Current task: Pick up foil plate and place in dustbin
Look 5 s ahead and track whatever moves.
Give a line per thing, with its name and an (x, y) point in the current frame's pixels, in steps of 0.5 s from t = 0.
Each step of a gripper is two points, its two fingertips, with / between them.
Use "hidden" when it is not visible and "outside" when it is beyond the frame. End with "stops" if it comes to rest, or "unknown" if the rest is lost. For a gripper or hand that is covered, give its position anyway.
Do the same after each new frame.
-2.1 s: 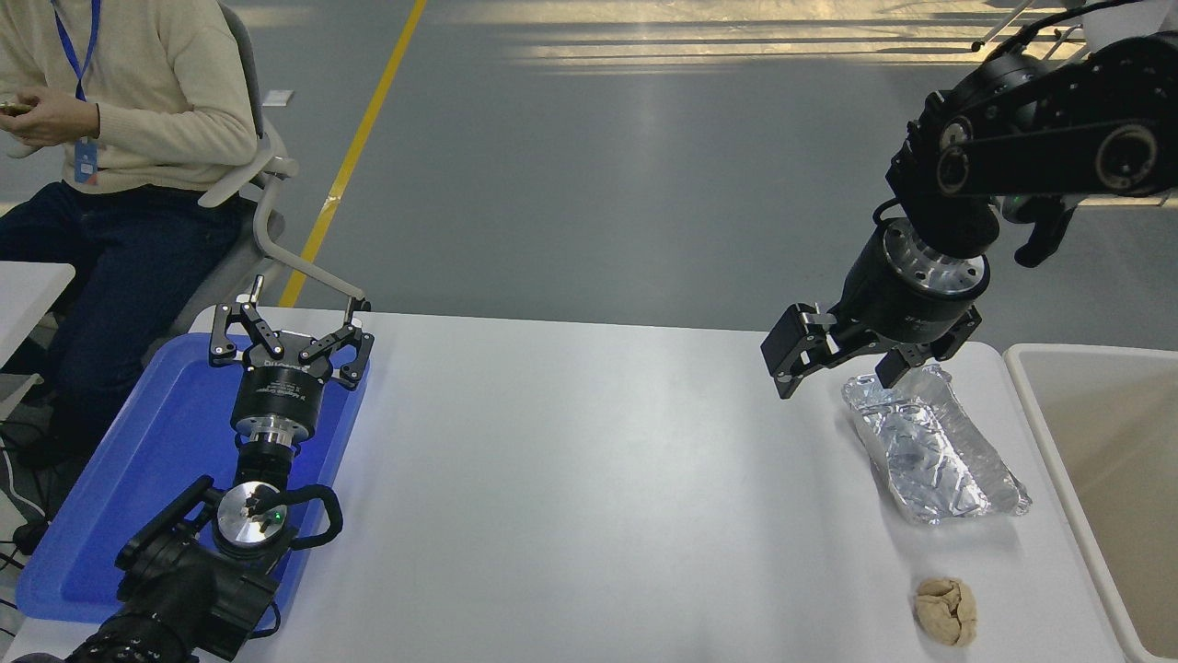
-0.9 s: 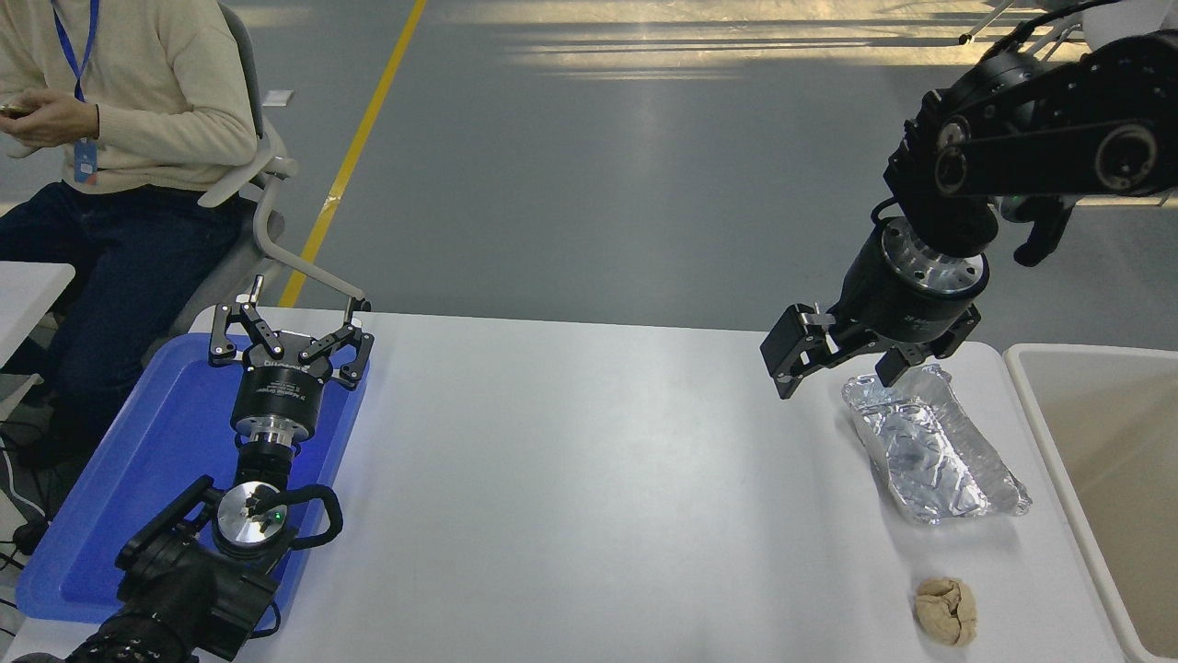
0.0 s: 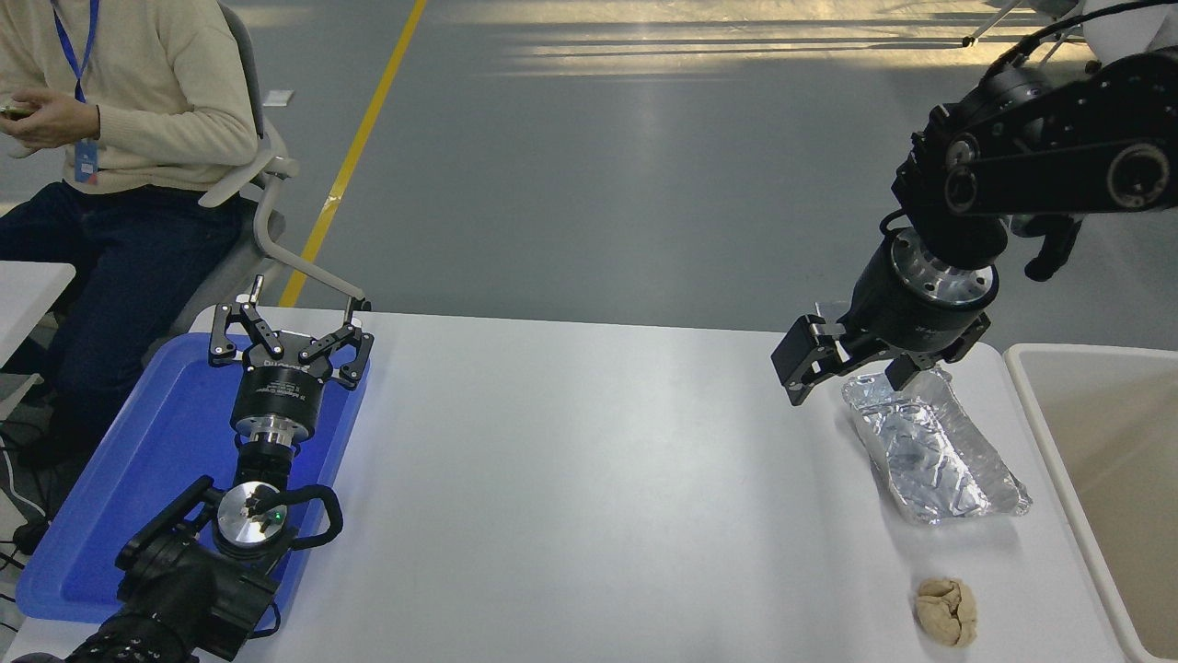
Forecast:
silver foil plate: (933, 444) (933, 444) (933, 444) (933, 444) (932, 444) (930, 444) (915, 444) (911, 447) (885, 435) (874, 389) (878, 374)
robot's right gripper: (802, 392)/(895, 381) (898, 380)/(990, 366) (957, 361)/(1045, 351) (967, 371)/(1049, 366) (942, 414)/(1018, 412) (937, 430)/(1004, 433) (943, 441)/(975, 442) (951, 450)/(951, 450) (932, 431)/(932, 431) (923, 389)/(923, 389) (924, 366)/(924, 366)

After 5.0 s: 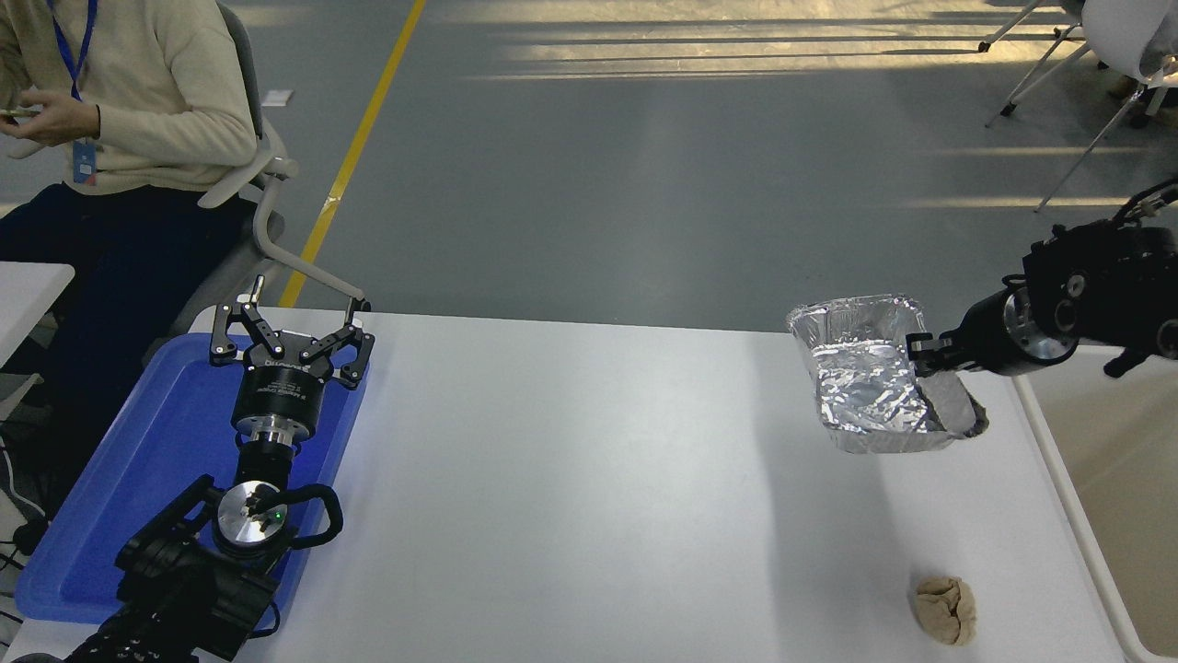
silver foil plate: (878, 374) (905, 344) (920, 321) (972, 309) (1103, 316) hidden hidden hidden (1174, 460) hidden hidden
robot's right gripper: (924, 366)/(924, 366) (962, 321)/(962, 321) (962, 303)/(962, 303) (989, 294)/(989, 294) (1158, 309)/(1158, 309) outside outside outside outside outside (1125, 382)/outside

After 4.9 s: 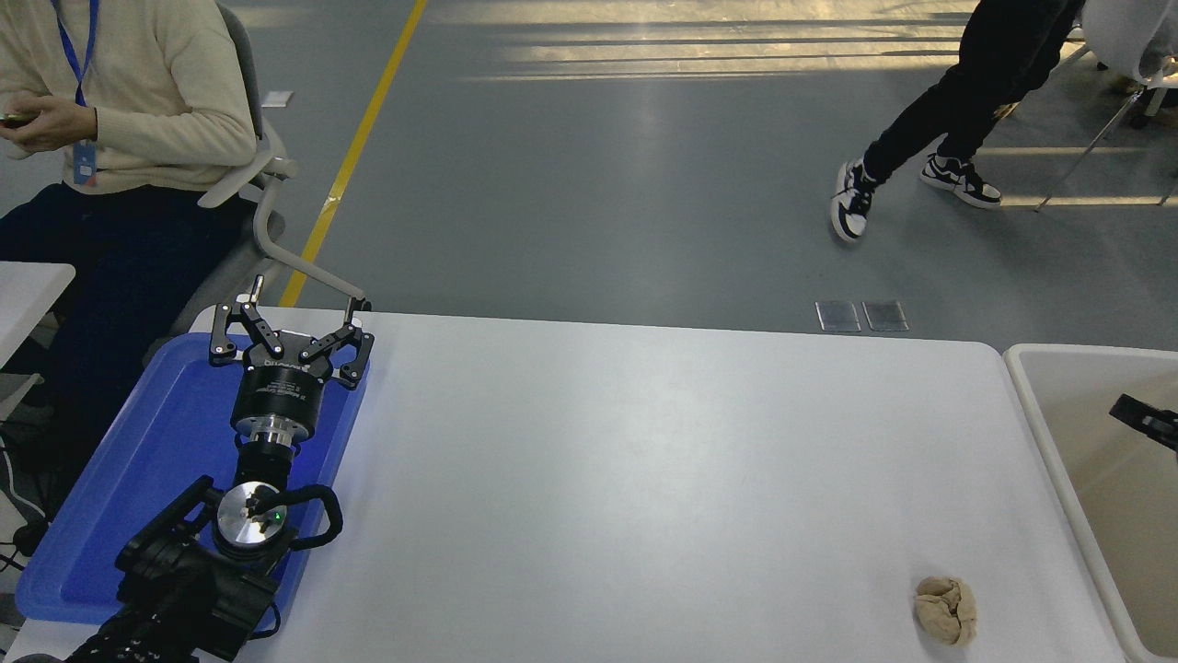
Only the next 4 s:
robot's right gripper: (1143, 411)/outside (1095, 328)/(1144, 383) (1024, 274)/(1069, 325) (963, 312)/(1024, 346) (907, 381)/(981, 390) (849, 377)/(928, 370) (822, 363)/(910, 349) (834, 365)/(931, 349) (834, 408)/(940, 398)

